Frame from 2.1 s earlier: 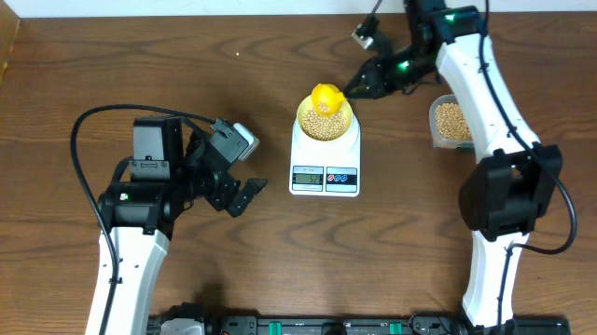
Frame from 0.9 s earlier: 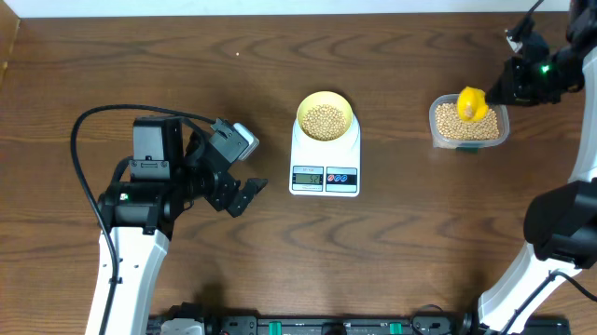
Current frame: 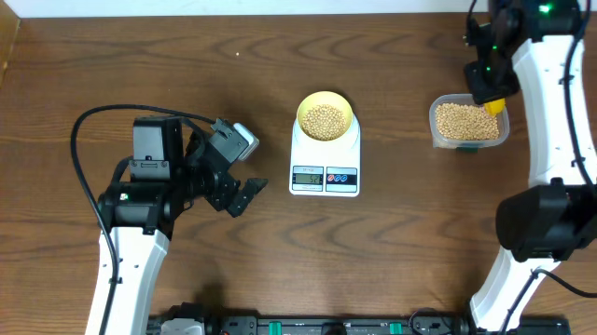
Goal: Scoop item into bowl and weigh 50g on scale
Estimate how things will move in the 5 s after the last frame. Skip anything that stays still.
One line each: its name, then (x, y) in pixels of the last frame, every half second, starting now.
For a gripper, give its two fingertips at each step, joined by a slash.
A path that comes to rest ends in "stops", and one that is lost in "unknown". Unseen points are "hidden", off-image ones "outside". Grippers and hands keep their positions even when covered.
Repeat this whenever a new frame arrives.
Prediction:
yellow measuring scoop: (493, 96) (479, 89) (405, 61) (360, 74) (340, 85) (335, 95) (332, 103) (333, 104) (316, 106) (325, 105) (333, 104)
robot's right gripper: (490, 94)/(490, 94) (472, 85)/(472, 85) (403, 62)/(403, 62) (351, 76)/(351, 76) (331, 93)/(331, 93) (332, 96)/(332, 96) (331, 106)/(331, 106) (332, 106)/(332, 106) (321, 115)/(321, 115) (324, 115)/(324, 115) (333, 108)/(333, 108)

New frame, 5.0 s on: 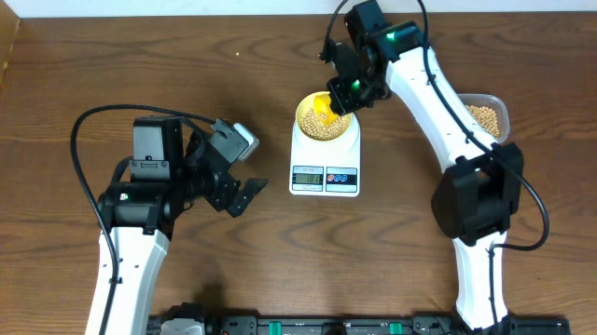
yellow measuring scoop: (333, 104) (334, 97) (334, 95) (335, 94) (345, 85) (378, 69) (429, 65) (465, 77) (483, 91) (485, 102) (486, 105)
robot's right gripper: (333, 108)/(333, 108) (336, 95)/(336, 95) (337, 97)/(337, 97) (336, 98)/(336, 98) (350, 86)/(350, 86) (384, 69)/(384, 69) (442, 66)/(442, 66) (475, 79)/(475, 79) (493, 96)/(493, 96) (483, 102)/(483, 102) (484, 102)/(484, 102)

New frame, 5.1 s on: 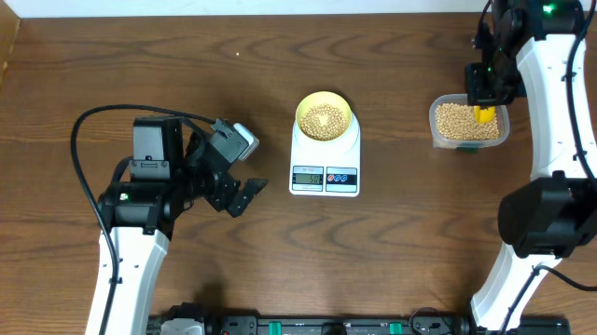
yellow measuring scoop: (486, 105) (453, 117) (459, 124) (465, 122) (469, 115) (475, 108) (485, 101) (480, 91) (488, 92) (472, 107) (493, 102)
robot's right gripper: (482, 104)/(482, 104) (448, 119)/(448, 119) (456, 123)/(456, 123) (474, 132)/(474, 132) (460, 120)/(460, 120) (476, 120)/(476, 120) (485, 110)/(485, 110) (479, 97)/(479, 97) (487, 103)/(487, 103) (471, 112)/(471, 112) (490, 110)/(490, 110)

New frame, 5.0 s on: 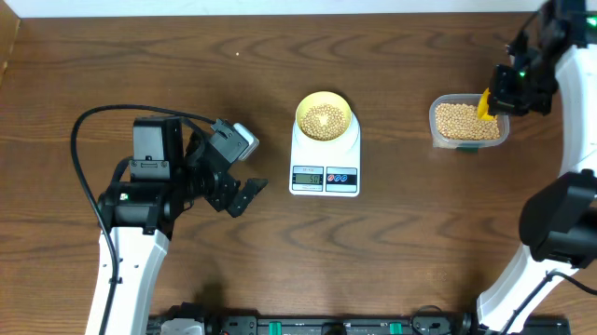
yellow measuring scoop: (493, 102) (491, 105) (489, 124) (490, 132) (486, 135) stops
robot's right gripper: (490, 110)/(490, 110) (489, 104)/(489, 104) (485, 123)/(487, 124) (495, 140)/(505, 149) (497, 139)/(532, 164) (510, 127)/(546, 151) (533, 81)/(580, 105) (525, 87)/(573, 108) (529, 79)/(581, 95) (546, 77)/outside (559, 96)/outside

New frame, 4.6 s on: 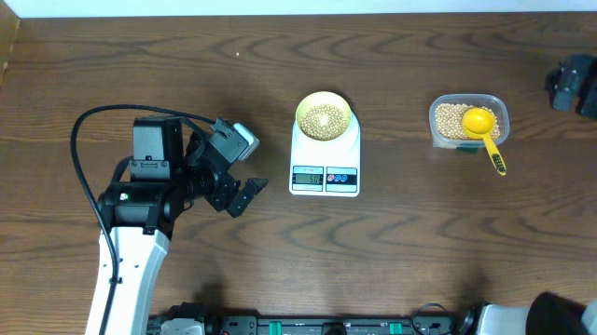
robot's right gripper: (552, 79)/outside (562, 99)/outside (558, 103)/outside (493, 136)/(562, 130) (464, 173)/(525, 168) (455, 187)/(511, 183) stops

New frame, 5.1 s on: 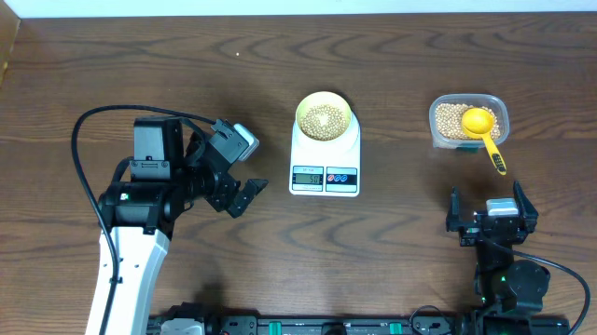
robot's left gripper: (231, 147)/(264, 182) (221, 142)/(260, 182) (198, 154)/(248, 173) (189, 173)/(240, 185) (188, 182)/(238, 193) stops

